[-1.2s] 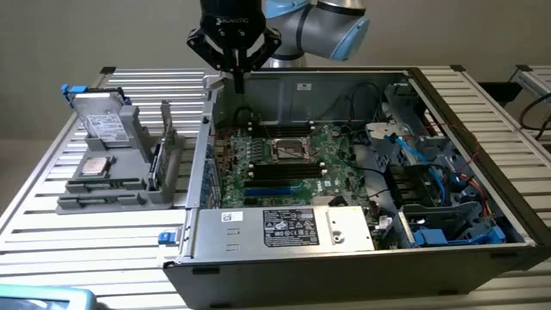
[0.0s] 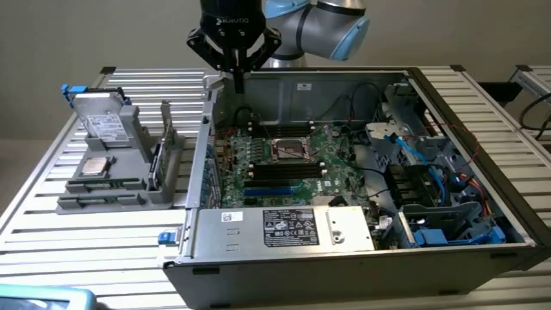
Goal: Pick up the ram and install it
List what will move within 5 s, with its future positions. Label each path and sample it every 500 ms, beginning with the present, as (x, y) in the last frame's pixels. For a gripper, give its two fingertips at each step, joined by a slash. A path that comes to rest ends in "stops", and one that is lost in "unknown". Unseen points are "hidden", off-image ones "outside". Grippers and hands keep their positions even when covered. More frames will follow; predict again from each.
gripper: (240, 90)/(240, 90) (235, 91)/(235, 91) (221, 93)/(221, 93) (206, 95)/(206, 95) (192, 98)/(192, 98) (178, 102)/(178, 102) (164, 106)/(164, 106) (151, 110)/(151, 110) (138, 114)/(137, 114) (125, 119)/(125, 119) (113, 123)/(113, 123)

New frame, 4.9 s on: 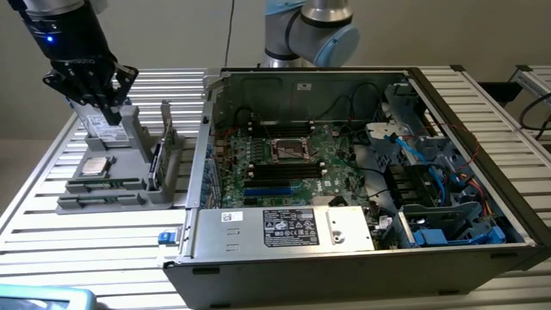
gripper: (115, 122)/(115, 122) (103, 127)/(103, 127) (92, 131)/(91, 131) (88, 133)/(87, 133) stops

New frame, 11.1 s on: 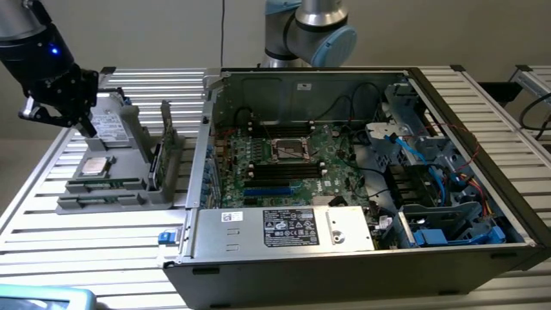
gripper: (90, 134)/(89, 135) (88, 134)/(88, 134) (84, 135)/(84, 135) (81, 136)/(81, 136) (81, 134)/(77, 139) (80, 133)/(75, 140) (79, 132)/(74, 141) (77, 134)/(71, 143) (75, 144)/(69, 154) (76, 152)/(71, 162) (79, 157)/(74, 167)

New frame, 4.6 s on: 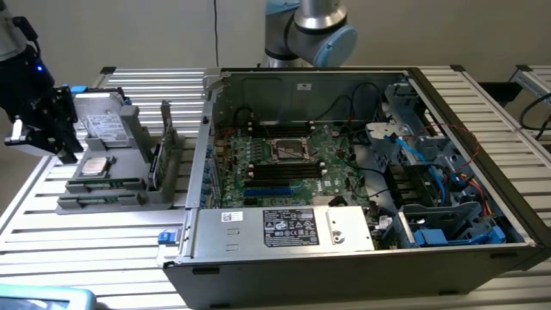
gripper: (77, 153)/(71, 163) (79, 158)/(74, 168) (82, 163)/(77, 173) (84, 168)/(79, 178) (86, 172)/(81, 183) (88, 177)/(84, 187) (91, 181)/(86, 192) (94, 185)/(90, 196) (97, 188)/(93, 199) (100, 189)/(96, 200) (101, 191)/(97, 201)

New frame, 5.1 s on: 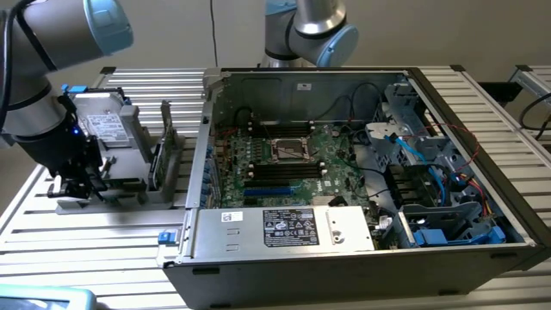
green RAM stick: (100, 201) (100, 201) (100, 201) (100, 201) (95, 195) (90, 189) (85, 182) (78, 173) (71, 164) (65, 155) (58, 146)
gripper: (101, 191)/(97, 202) (102, 194)/(98, 204) (103, 195)/(99, 206) (102, 199)/(100, 202) (100, 197)/(99, 199) (94, 190)/(93, 192) (89, 183)/(88, 185) (83, 175)/(82, 177) (76, 167)/(75, 169) (69, 158)/(68, 160) (62, 148)/(60, 150)

